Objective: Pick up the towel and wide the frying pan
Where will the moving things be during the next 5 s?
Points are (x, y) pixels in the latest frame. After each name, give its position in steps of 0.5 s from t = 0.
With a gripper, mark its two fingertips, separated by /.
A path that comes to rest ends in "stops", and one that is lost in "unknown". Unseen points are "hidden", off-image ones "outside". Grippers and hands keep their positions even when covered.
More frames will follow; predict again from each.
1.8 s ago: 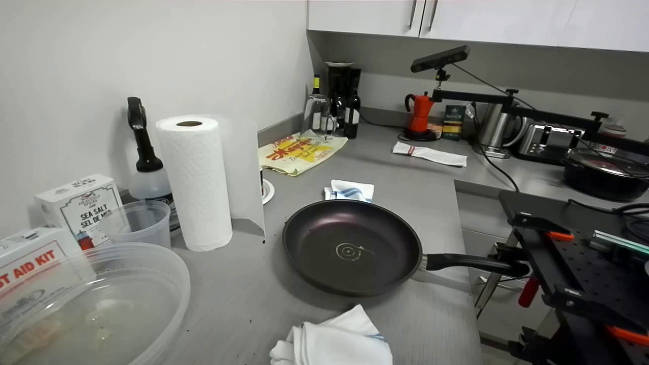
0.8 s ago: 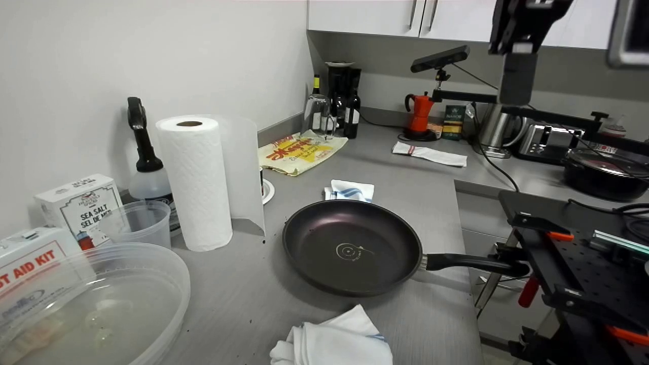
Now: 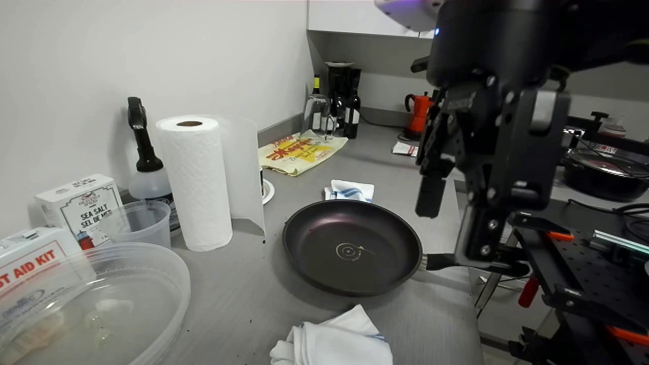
gripper: (427, 217)/(469, 261) (393, 263)/(413, 323) (364, 279)/(372, 338) (344, 286)/(344, 343) (357, 336)/outside (356, 354)/outside (355, 357)/outside (355, 356)/outside (350, 344)/outside (342, 336)/outside (345, 362)/outside

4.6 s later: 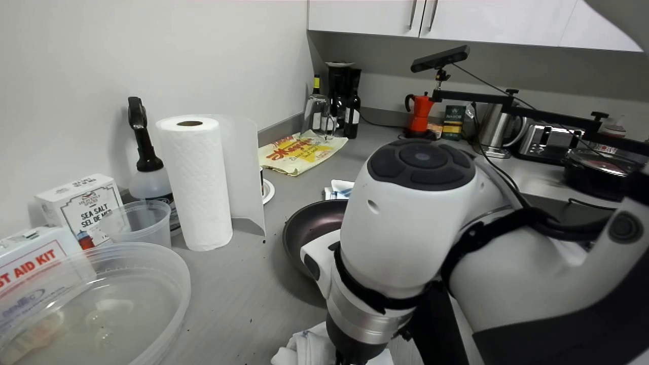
white towel with blue stripes: (334, 354) (336, 359) (331, 362) (313, 360) (302, 331) (298, 309) (302, 308) (303, 264) (321, 215) (343, 209) (352, 228)
gripper: (343, 337)/outside (344, 364)/outside outside outside (315, 334)/(311, 349) (315, 309)/(311, 326) (320, 313)/(317, 326) (315, 278)/(312, 289) (330, 209)/(326, 215) (362, 213)/(357, 219) (373, 234)/(369, 241)

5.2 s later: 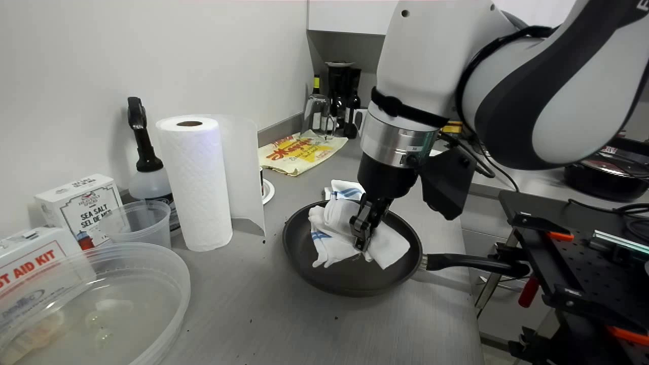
white towel with blue stripes: (355, 236) (352, 238) (348, 240) (346, 241) (346, 241) (345, 242) (332, 243) (320, 246) (320, 251) (321, 256) (324, 258)
gripper: (366, 240)/(361, 247) (357, 249)/(352, 255) (354, 249)/(349, 255) (355, 249)/(350, 255) (355, 249)/(350, 255) (356, 249)/(351, 255) (341, 250)/(336, 256) (330, 252)/(324, 257) (328, 259)/(322, 264) (325, 265)/(318, 269) (329, 268)/(322, 271)

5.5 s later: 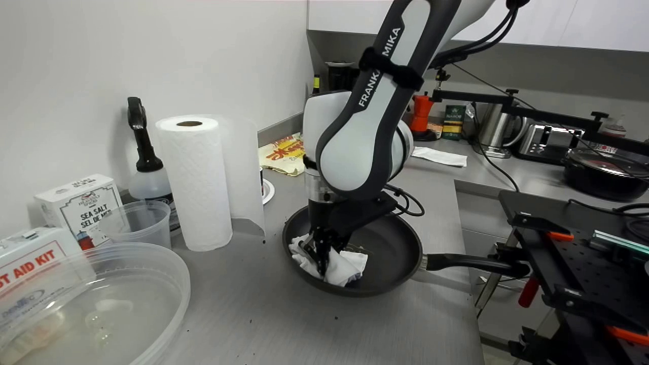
white towel with blue stripes: (327, 261) (331, 247) (336, 234) (339, 222) (332, 211) (319, 201) (296, 205) (270, 209) (278, 251) (292, 313) (297, 338)
gripper: (333, 270)/(326, 274) (335, 255)/(329, 259) (341, 240)/(335, 244) (347, 228)/(341, 232) (343, 220)/(339, 224) (331, 199)/(327, 204) (322, 207)/(317, 212) (282, 215)/(275, 220) (288, 255)/(280, 260) (306, 317)/(298, 326) (311, 344)/(302, 354)

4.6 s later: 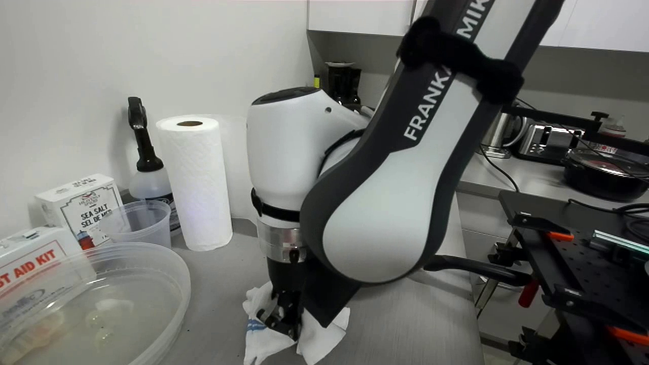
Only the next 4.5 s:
white towel with blue stripes: (294, 325) (298, 340) (301, 347) stops
gripper: (307, 326)/(299, 334) (312, 348)/(303, 357) (316, 355)/outside (325, 342)/outside (322, 317)/(280, 359) (317, 277)/(282, 311) (317, 218)/(289, 240) (334, 174)/(312, 194) (363, 160)/(347, 181) (397, 160)/(385, 183)

